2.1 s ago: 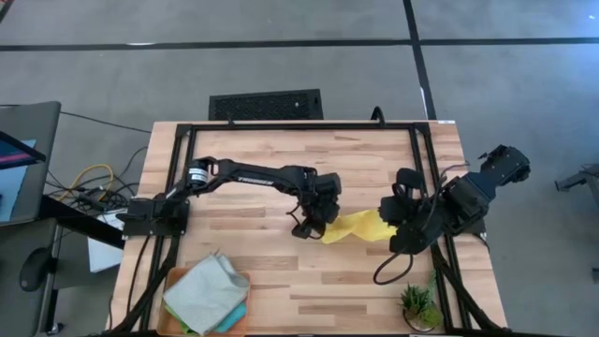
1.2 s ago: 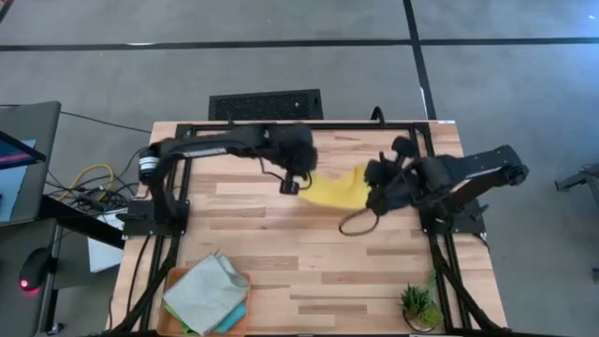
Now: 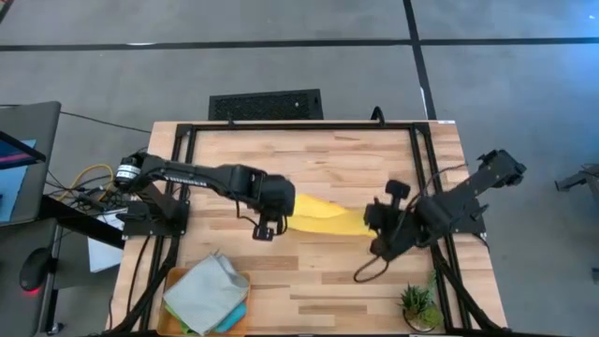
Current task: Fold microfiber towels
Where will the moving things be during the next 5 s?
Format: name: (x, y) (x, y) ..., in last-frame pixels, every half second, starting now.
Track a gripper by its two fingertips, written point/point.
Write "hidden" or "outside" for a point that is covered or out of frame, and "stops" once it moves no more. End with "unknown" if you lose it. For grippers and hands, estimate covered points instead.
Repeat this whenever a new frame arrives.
yellow microfiber towel: (326, 217) (330, 230) (333, 231) (334, 229) (333, 228) (332, 227) (332, 227) (335, 228) (338, 229) (342, 230) (349, 232)
robot's left gripper: (281, 214)/(281, 214) (281, 243)/(281, 243) (291, 234)/(291, 234) (300, 216)/(300, 216) (305, 206)/(305, 206) (302, 199)/(303, 207) (294, 228)/(291, 237) (291, 228)/(290, 237) (290, 225)/(288, 232) (307, 230)/(307, 230) (330, 229)/(330, 229)
robot's right gripper: (370, 211)/(370, 210) (371, 252)/(371, 251) (373, 246)/(373, 246) (375, 230)/(375, 230) (373, 225)/(375, 223) (368, 229)/(373, 222) (366, 242)/(371, 232) (364, 246)/(368, 236) (364, 246)/(368, 236) (368, 247)/(372, 237) (375, 245)/(379, 234)

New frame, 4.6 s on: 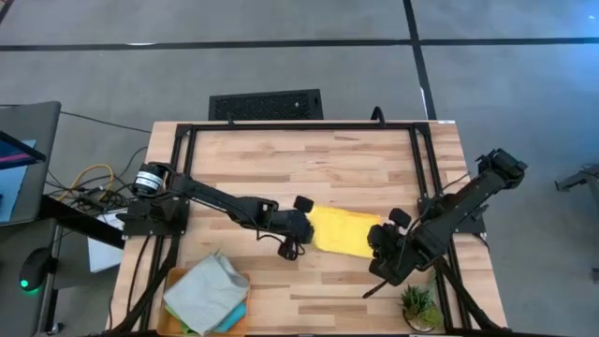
yellow microfiber towel: (343, 230) (351, 232) (358, 234) (361, 235) (357, 235) (344, 233) (322, 236) (329, 235) (336, 234) (339, 236) (342, 237)
robot's left gripper: (312, 231)/(312, 231) (336, 231)/(336, 231) (357, 232)/(357, 232) (367, 230)/(367, 230) (346, 227)/(346, 227) (305, 233)/(305, 233) (290, 238)/(290, 238) (309, 229)/(309, 229) (330, 229)/(330, 229) (344, 229)/(344, 229) (357, 232)/(357, 232)
robot's right gripper: (369, 246)/(374, 235) (376, 245)/(380, 234) (386, 241)/(391, 231) (387, 242)/(392, 231) (380, 245)/(385, 235) (365, 248)/(370, 238) (353, 254)/(356, 244) (351, 253)/(354, 244) (350, 254)/(354, 245) (363, 263)/(367, 254) (375, 274)/(379, 264)

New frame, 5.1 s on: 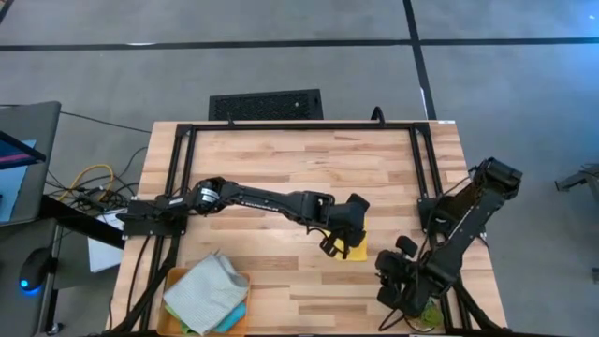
robot's left gripper: (358, 232)/(358, 232) (360, 230)/(358, 234) (342, 229)/(338, 238) (314, 223)/(312, 232) (295, 217)/(294, 226) (291, 208)/(292, 218) (279, 208)/(281, 218) (301, 219)/(306, 226) (307, 216)/(312, 222) (318, 227)/(322, 233) (329, 233)/(333, 239)
robot's right gripper: (375, 274)/(379, 265) (375, 274)/(379, 264) (375, 274)/(379, 265) (376, 275)/(379, 265) (375, 273)/(378, 263) (375, 273)/(377, 263) (375, 273)/(377, 262) (371, 269)/(374, 259) (368, 266)/(372, 256) stops

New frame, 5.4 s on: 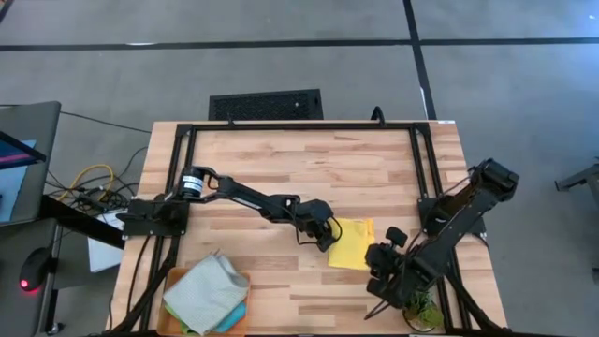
yellow microfiber towel: (352, 243) (352, 243) (351, 244) (350, 246) (349, 247) (330, 252) (291, 267) (254, 285) (228, 289) (214, 288) (211, 288)
robot's left gripper: (332, 236)/(335, 242) (332, 237)/(336, 243) (333, 236)/(336, 242) (334, 236)/(336, 242) (334, 241)/(334, 241) (324, 249)/(324, 249) (298, 260)/(298, 260) (252, 282)/(252, 283) (221, 287)/(221, 287) (194, 288)/(194, 288) (191, 286)/(196, 290)
robot's right gripper: (366, 263)/(369, 254) (356, 252)/(360, 244) (350, 256)/(353, 247) (346, 256)/(348, 247) (348, 257)/(350, 248) (355, 265)/(357, 255) (358, 269)/(360, 258) (359, 267)/(360, 257) (355, 261)/(356, 251) stops

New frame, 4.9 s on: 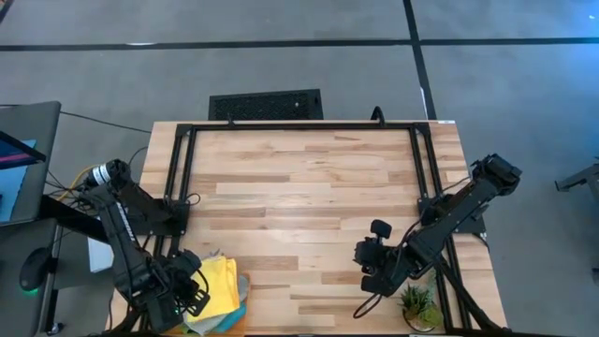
robot's left gripper: (192, 287)/(195, 290) (211, 267)/(213, 271) (220, 233)/(220, 233) (218, 215)/(218, 215) (216, 203)/(216, 203) (218, 197)/(218, 197) (226, 205)/(226, 205) stops
robot's right gripper: (354, 260)/(356, 249) (354, 247)/(356, 240) (366, 219)/(366, 218) (386, 209)/(386, 208) (398, 206)/(398, 205) (395, 209)/(395, 208) (386, 219)/(386, 219) stops

